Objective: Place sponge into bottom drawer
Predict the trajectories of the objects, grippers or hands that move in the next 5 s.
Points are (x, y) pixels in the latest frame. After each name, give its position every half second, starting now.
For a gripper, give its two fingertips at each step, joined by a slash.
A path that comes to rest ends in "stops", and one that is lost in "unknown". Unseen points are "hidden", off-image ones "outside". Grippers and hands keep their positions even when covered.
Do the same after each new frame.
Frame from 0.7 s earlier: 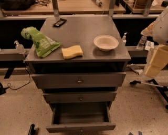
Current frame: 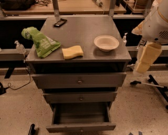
yellow sponge: (72, 52) (72, 52) (72, 52) (72, 52) (72, 52) (72, 52) (72, 52) (76, 57) (84, 63) (89, 66) (87, 67)
robot gripper: (136, 75)/(135, 69) (111, 65)/(111, 58) (86, 55)/(86, 47) (79, 60)/(79, 49) (72, 64)/(72, 50) (71, 62)/(72, 49) (70, 61)/(72, 49) (73, 65)/(75, 54) (79, 71)/(81, 59) (83, 75)/(85, 62) (81, 76)/(84, 63)

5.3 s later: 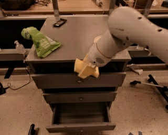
yellow sponge: (87, 68) (81, 84) (75, 99) (77, 100) (82, 102) (86, 103) (87, 104) (88, 106) (90, 108) (91, 109) (86, 109)
robot gripper: (80, 77)/(83, 64) (74, 92)/(78, 79) (68, 107)/(72, 94) (70, 107)/(74, 95) (76, 107)/(81, 97) (80, 108)/(85, 99) (82, 109)/(87, 100) (83, 110)/(88, 102) (86, 112)/(90, 104) (86, 113)/(91, 106) (86, 116)/(92, 105)

